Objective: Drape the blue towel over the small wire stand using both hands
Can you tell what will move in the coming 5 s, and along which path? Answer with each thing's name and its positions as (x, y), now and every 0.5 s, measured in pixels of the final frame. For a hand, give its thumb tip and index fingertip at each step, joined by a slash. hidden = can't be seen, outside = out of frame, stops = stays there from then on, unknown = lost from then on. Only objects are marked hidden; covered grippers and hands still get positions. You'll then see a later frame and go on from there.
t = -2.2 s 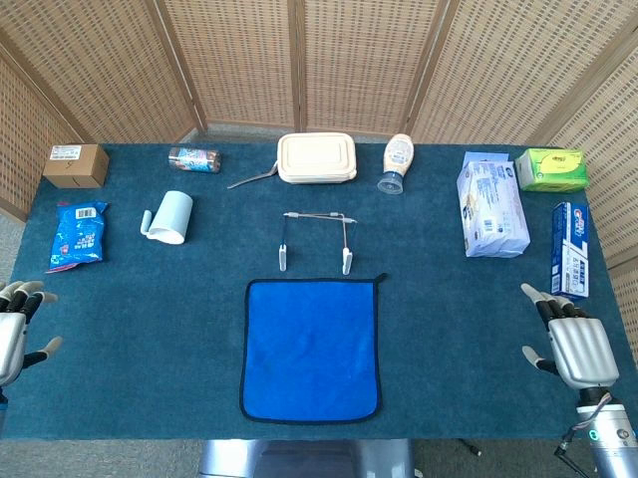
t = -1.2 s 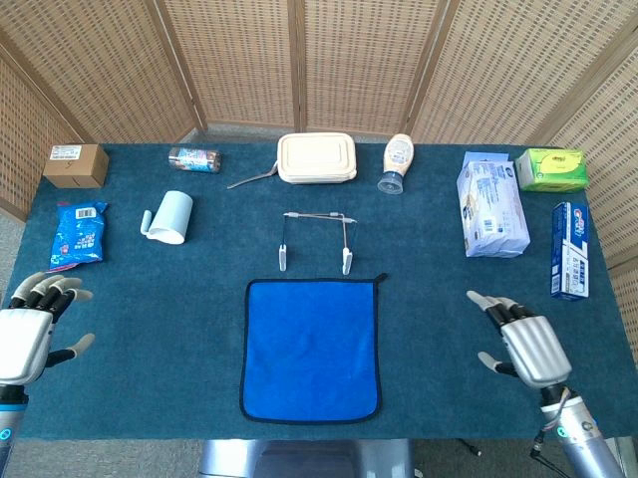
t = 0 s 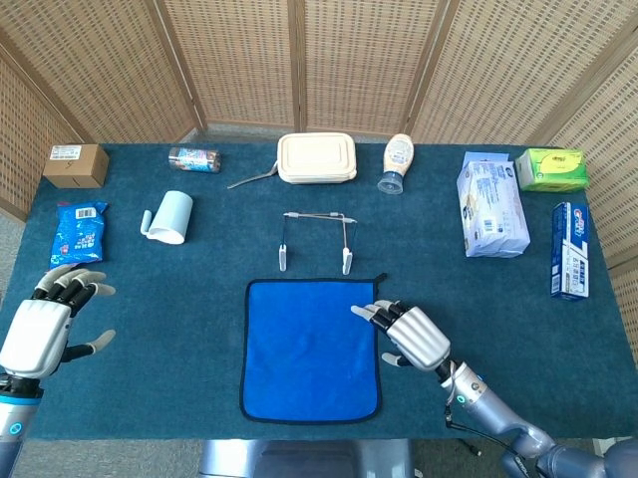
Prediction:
left robot hand: (114, 333)/(115, 291) (112, 334)/(112, 292) (110, 335)/(110, 293) (110, 335)/(110, 294) (112, 335)/(112, 294) (111, 335)/(110, 295) (107, 336)/(106, 296) (104, 337)/(102, 297) (103, 338)/(102, 300) (106, 339)/(107, 302) (127, 339)/(134, 301)
right robot hand: (383, 356)/(352, 309) (374, 356)/(342, 311) (371, 353)/(338, 310) (374, 349)/(341, 306) (377, 347)/(344, 304) (374, 346)/(338, 304) (363, 344)/(326, 304) (357, 343)/(335, 324) (357, 346)/(349, 338) (358, 349)/(356, 345) (357, 348)/(356, 345)

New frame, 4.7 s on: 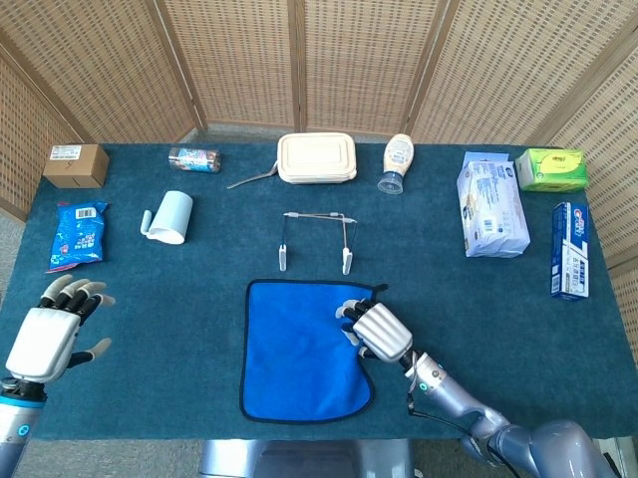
left robot hand: (110, 341)/(114, 302) (143, 338)/(152, 299) (188, 342)/(207, 308) (213, 353)/(238, 320) (228, 360)/(256, 329) (234, 358)/(263, 326) (241, 356)/(270, 324) (247, 356)/(275, 324) (252, 356)/(279, 325) (257, 354)/(282, 329) (264, 350)/(287, 331)

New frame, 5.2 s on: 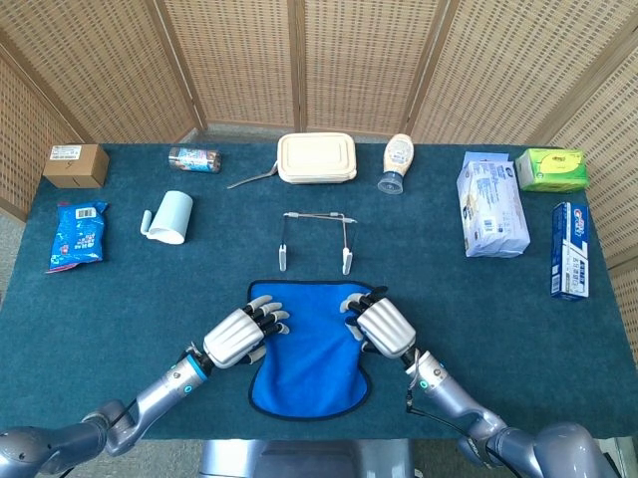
blue towel: (311, 349) (312, 349) (310, 346) (307, 342) (299, 326) (293, 290) (297, 249) (299, 215) (305, 206) (306, 216) (300, 220)
left robot hand: (266, 349)/(288, 332) (269, 346)/(282, 338) (265, 343)/(272, 339) (257, 338)/(265, 334) (245, 319)/(255, 312) (236, 283)/(248, 273) (242, 239)/(255, 229) (251, 197)/(263, 187) (257, 184)/(268, 175) (257, 193)/(267, 185) (250, 197)/(259, 189)
right robot hand: (362, 343)/(361, 339) (362, 343)/(361, 339) (361, 341)/(362, 338) (359, 339)/(364, 338) (357, 321)/(366, 319) (361, 279)/(372, 276) (365, 240)/(377, 237) (367, 207)/(379, 203) (366, 199)/(380, 195) (362, 212)/(374, 208) (358, 219)/(370, 214)

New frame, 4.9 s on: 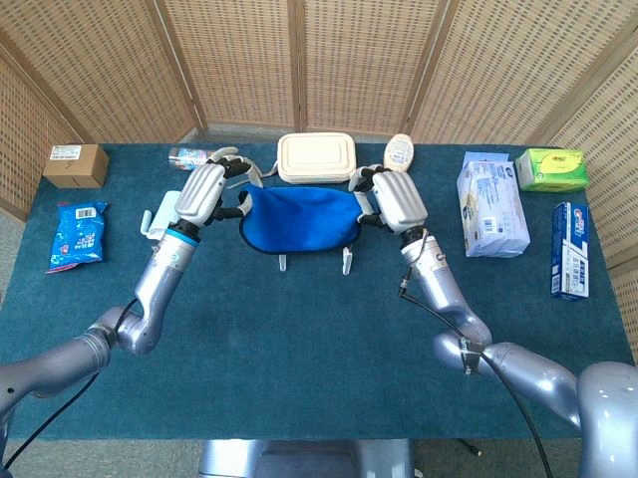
blue towel: (300, 219) (299, 224) (301, 227) (309, 227) (313, 226) (311, 225) (309, 229) (307, 233) stops
left robot hand: (250, 196)/(260, 187) (247, 202)/(256, 194) (250, 205)/(259, 197) (258, 206)/(267, 198) (263, 206)/(272, 198) (261, 204)/(271, 196) (258, 207)/(269, 195) (254, 211)/(266, 180) (249, 214)/(257, 159) (249, 221)/(253, 157) (245, 225)/(248, 160)
right robot hand: (358, 218)/(370, 213) (358, 222)/(370, 217) (360, 223)/(371, 218) (367, 221)/(378, 216) (370, 220)/(381, 216) (369, 223)/(379, 218) (368, 226)/(375, 221) (367, 230)/(367, 212) (366, 233)/(355, 188) (367, 235)/(354, 182) (369, 235)/(355, 180)

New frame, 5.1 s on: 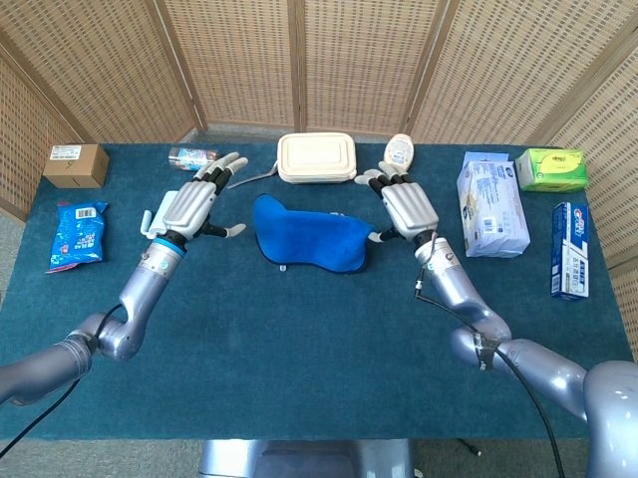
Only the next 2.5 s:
left robot hand: (244, 226)/(247, 160) (236, 229)/(237, 160) (211, 242)/(205, 168) (167, 269)/(156, 200) (117, 300)/(104, 240) (93, 345)/(83, 293)
right robot hand: (370, 235)/(356, 180) (378, 236)/(365, 179) (402, 231)/(394, 172) (441, 240)/(437, 190) (484, 260)/(483, 225) (511, 299)/(510, 267)

